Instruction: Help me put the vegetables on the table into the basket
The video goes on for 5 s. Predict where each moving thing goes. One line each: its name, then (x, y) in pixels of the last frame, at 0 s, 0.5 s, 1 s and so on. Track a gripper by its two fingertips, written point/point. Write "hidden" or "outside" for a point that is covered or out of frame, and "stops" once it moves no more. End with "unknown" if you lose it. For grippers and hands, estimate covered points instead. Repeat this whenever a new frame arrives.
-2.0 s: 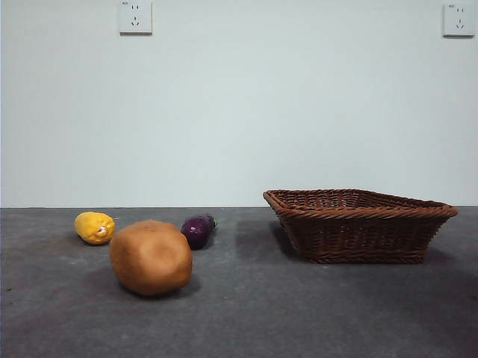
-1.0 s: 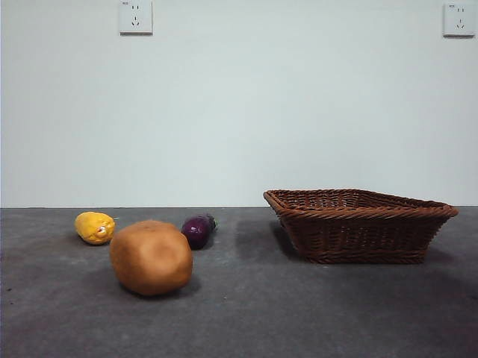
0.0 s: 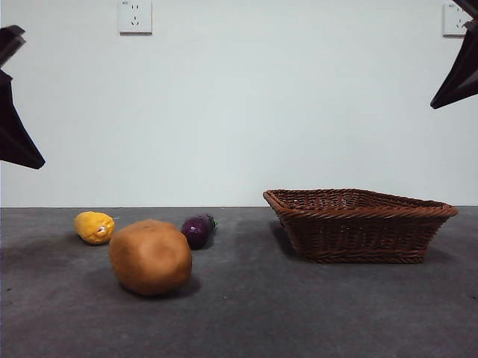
brown wicker basket: (360, 225) (360, 225) (360, 225) (362, 207) (379, 130) (388, 63) (374, 59) (375, 65) (351, 113) (324, 100) (341, 113)
yellow corn cob: (95, 227) (95, 227) (95, 227) (95, 227) (95, 227) (95, 227) (96, 224) (128, 140) (233, 38) (250, 81) hidden
left gripper: (39, 169)/(45, 162) (46, 163)/(53, 156) (43, 166)/(50, 160) (35, 164)/(47, 156) (19, 166)/(54, 155) (58, 208)/(122, 196) (67, 232)/(113, 226) (118, 147)/(147, 149) (229, 59)/(256, 43) (205, 86)/(246, 72) (71, 74)/(136, 52)
right gripper: (431, 104)/(435, 109) (380, 130)/(445, 167) (359, 205)/(417, 216) (394, 194)/(401, 195) (410, 112)/(419, 113) (436, 46)/(446, 48) (415, 43)/(424, 45) (413, 53)/(423, 55) (385, 96)/(395, 98) (361, 86)/(371, 88) (372, 97)/(381, 99)

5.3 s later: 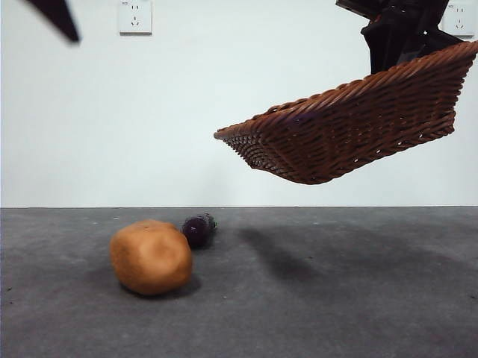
brown wicker basket: (350, 120) (394, 129) (405, 127) (404, 125) (356, 110) (300, 92) (341, 116) (384, 101) (400, 105) (402, 104) (404, 104)
orange-brown potato: (151, 257) (151, 257) (145, 258) (169, 203) (211, 125) (256, 48) (286, 119) hidden hidden hidden hidden
purple eggplant: (198, 230) (198, 230) (198, 230) (198, 230) (198, 230) (198, 230) (198, 230) (198, 230) (198, 230) (196, 230) (194, 200)
left gripper: (0, 67)/(78, 42) (73, 209)/(169, 184) (89, 277)/(191, 245) (137, 226)/(210, 202) (188, 152)/(257, 132) (235, 80)/(309, 62) (202, 39)/(252, 8) (159, 175)/(219, 160) (168, 221)/(222, 209) (171, 230)/(214, 224) (177, 205)/(204, 206)
right gripper: (377, 103)/(387, 104) (416, 112)/(426, 114) (430, 114)/(440, 115) (430, 113)/(439, 115) (388, 100)/(398, 101) (338, 84)/(349, 85) (371, 104)/(381, 106) (428, 99)/(438, 101) (442, 100)/(451, 102) (444, 100)/(453, 101) (445, 100)/(455, 101)

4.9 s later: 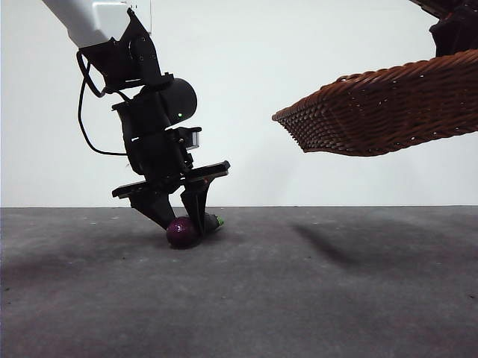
brown wicker basket: (403, 103) (406, 110) (332, 99) (315, 101) (346, 141) (367, 206) (365, 227) stops
yellow corn cob: hidden hidden hidden hidden hidden (304, 200) (304, 214) stops
orange-brown potato: hidden hidden hidden hidden hidden (327, 199) (326, 217) stops
purple eggplant: (192, 230) (203, 84) (226, 43) (251, 73) (297, 121) (331, 177) (332, 196) stops
left gripper: (176, 234)/(202, 236) (183, 91)/(212, 89) (216, 62)/(246, 51) (208, 51)/(246, 32) (197, 28)/(239, 0) outside outside outside outside outside outside
right gripper: (445, 99)/(455, 101) (446, 103)/(455, 104) (373, 95)/(383, 96) (352, 94)/(362, 96) (376, 127)/(385, 129) (392, 189)/(400, 190) (404, 125)/(435, 116) (420, 22)/(477, 0) outside outside outside

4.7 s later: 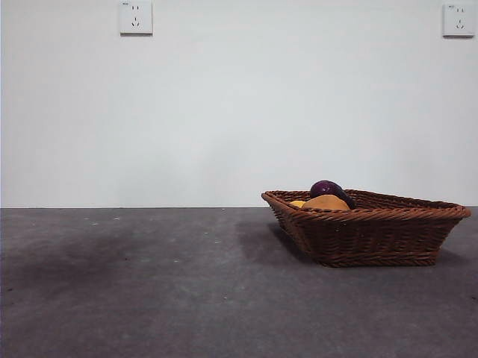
right gripper: outside outside outside outside (432, 32)/(435, 34) (438, 19)/(441, 22) outside outside outside outside outside

